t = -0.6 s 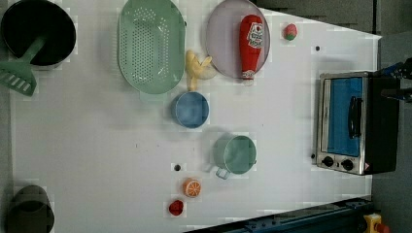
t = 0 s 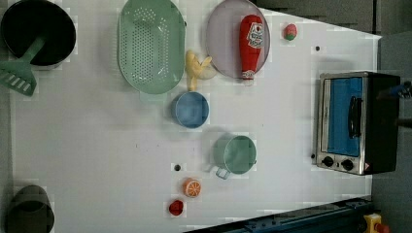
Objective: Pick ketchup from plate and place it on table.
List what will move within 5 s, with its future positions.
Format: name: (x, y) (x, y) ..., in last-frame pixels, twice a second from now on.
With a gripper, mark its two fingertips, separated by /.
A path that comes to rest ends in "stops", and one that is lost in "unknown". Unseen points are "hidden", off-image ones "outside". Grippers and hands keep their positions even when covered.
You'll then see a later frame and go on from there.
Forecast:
red plush ketchup bottle: (251, 46) (251, 46) (251, 46) (251, 46) (251, 46) (252, 46) (253, 45) (260, 48) (306, 52) (362, 70) (337, 102)
robot gripper: (377, 95)/(394, 122) (319, 87)/(339, 105) (283, 78)/(305, 89) (264, 68)/(286, 76) (245, 58)/(267, 65) (237, 51)/(257, 56) (238, 46)/(257, 50) (247, 48)/(265, 51) (291, 51)/(312, 56) (345, 65)/(370, 75) (322, 98)/(346, 107)

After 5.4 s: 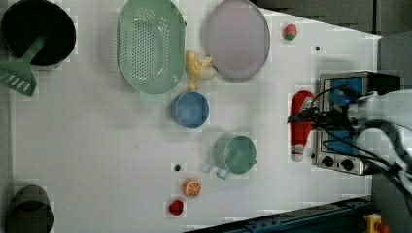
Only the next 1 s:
red plush ketchup bottle: (301, 123) (274, 124) (270, 125)
robot gripper: (288, 120)/(310, 126) (272, 122)/(290, 130) (277, 113)/(298, 123)

